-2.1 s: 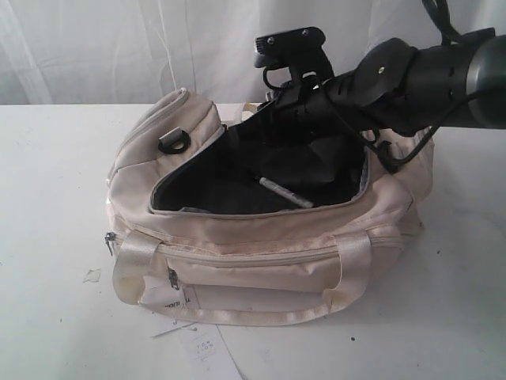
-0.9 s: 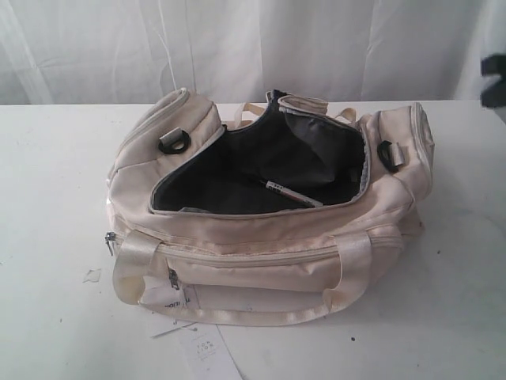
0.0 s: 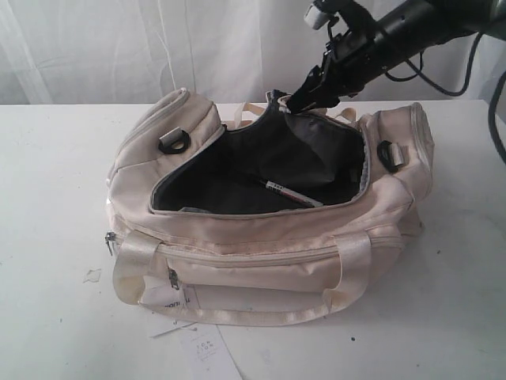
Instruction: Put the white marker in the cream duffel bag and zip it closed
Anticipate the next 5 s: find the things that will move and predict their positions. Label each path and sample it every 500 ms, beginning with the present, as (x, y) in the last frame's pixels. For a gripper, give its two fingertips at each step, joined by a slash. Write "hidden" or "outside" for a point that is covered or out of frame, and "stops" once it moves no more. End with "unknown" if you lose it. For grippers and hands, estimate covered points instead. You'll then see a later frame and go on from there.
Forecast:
robot's right gripper: (288, 108)/(301, 96) (299, 118)/(301, 117) (336, 145)/(336, 144) (353, 169)/(364, 162) (350, 143)/(373, 133) (380, 73)/(405, 70) (339, 97)/(360, 102) (326, 116)/(345, 125) (330, 125)/(331, 125) (276, 92)/(277, 93) (254, 106)/(255, 107)

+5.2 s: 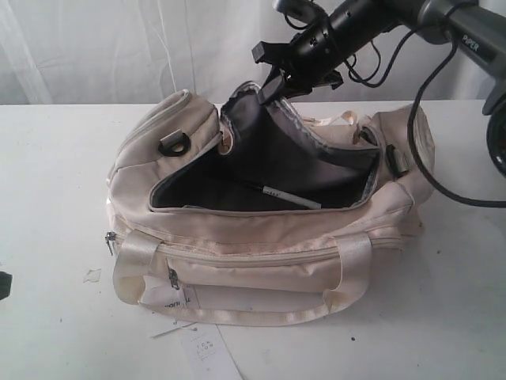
robot's right gripper: (260, 101)/(261, 101) (255, 115)/(256, 115) (244, 152)/(245, 152) (213, 138)/(214, 139) (246, 155)/(248, 155) (217, 189)/(220, 189) (207, 189)/(238, 188) (230, 169)/(261, 164) (278, 141)/(296, 135) (202, 167)/(203, 167) (233, 197)/(233, 197)

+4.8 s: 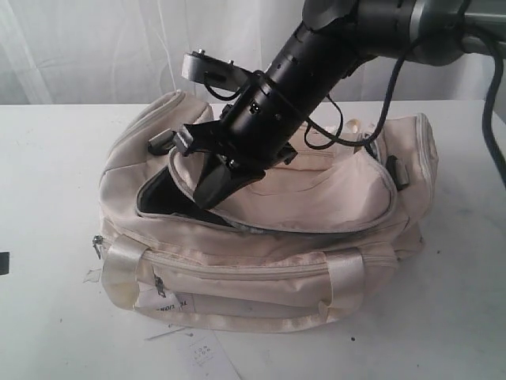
robot's left gripper: outside outside outside (2, 213)/(5, 211) (7, 218)/(10, 216) (6, 219)/(9, 218) (4, 224)/(7, 223) (4, 225)/(7, 224) (4, 225)/(7, 224) (2, 229)/(4, 227) outside/(3, 229)
robot's right gripper: (198, 203)/(199, 203) (283, 170)/(283, 170) (315, 125)/(315, 125) (292, 123)/(302, 126) (246, 132)/(264, 131) (214, 137)/(233, 128) (209, 164)/(226, 156) (209, 150)/(212, 149) (213, 160)/(216, 159) (210, 170)/(215, 168) (208, 171)/(216, 168)

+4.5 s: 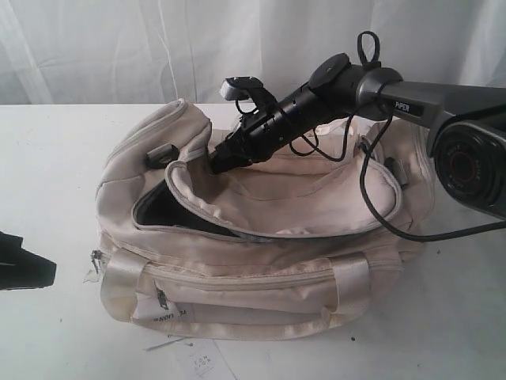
robot's left gripper: (1, 229)/(4, 227) outside/(3, 229) outside outside (20, 32)/(31, 30) (116, 72)/(150, 78) (137, 73)/(143, 74) (135, 70)/(142, 71) (138, 78)/(144, 79) (132, 76)/(139, 76) (121, 50)/(155, 50)
robot's right gripper: (209, 171)/(215, 170) (208, 170)/(216, 168) (211, 168)/(211, 168) (208, 161)/(209, 161) (208, 159)/(208, 159) (208, 159)/(208, 159) (205, 156)/(205, 156) (193, 146)/(194, 146) (163, 177)/(164, 177) (185, 161)/(186, 160) (183, 175)/(184, 175)

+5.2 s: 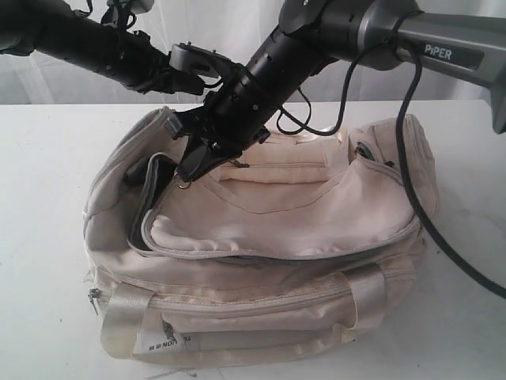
cream duffel bag: (255, 234) (255, 237) (251, 241) (248, 244) (249, 243) (251, 242) (253, 240) (254, 238) stops
robot's left gripper: (125, 42)/(158, 37) (128, 62)/(160, 64) (117, 69)/(153, 79) (117, 77)/(146, 99) (131, 100)/(135, 104) (139, 88)/(144, 90) (131, 90)/(136, 90) (125, 83)/(130, 82) (121, 89)/(126, 89) (110, 85)/(115, 84) (80, 48)/(107, 49)
robot's right gripper: (180, 179)/(181, 179) (188, 183)/(189, 183) (191, 185)/(192, 185) (192, 185)/(193, 185) (191, 181)/(192, 181) (165, 163)/(166, 163) (137, 180)/(139, 180) (133, 181)/(134, 181) (116, 213)/(118, 213) (177, 242)/(178, 241) (195, 241)/(196, 240)

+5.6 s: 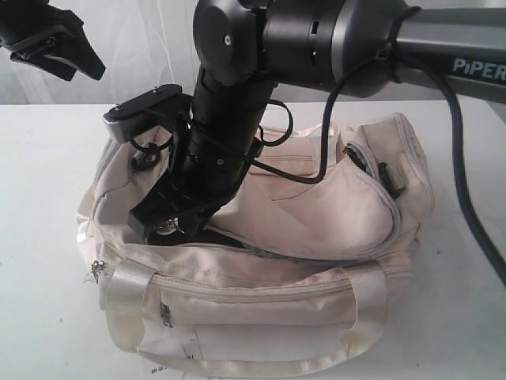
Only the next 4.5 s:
robot's left gripper: (19, 30)/(56, 24) (58, 123)/(99, 120) (89, 155)/(96, 154) (98, 137)/(104, 137) (78, 112)/(115, 110) (97, 68)/(124, 81) (81, 85)/(94, 108) (78, 138)/(93, 160) (77, 150)/(94, 172) (77, 150)/(94, 172)
robot's right gripper: (186, 231)/(187, 230) (185, 229)/(186, 228) (178, 242)/(179, 242) (175, 243)/(177, 242) (205, 273)/(211, 268) (208, 277)/(222, 266) (265, 229)/(270, 212) (159, 307)/(172, 266) (193, 271)/(205, 232) (199, 236)/(199, 236)

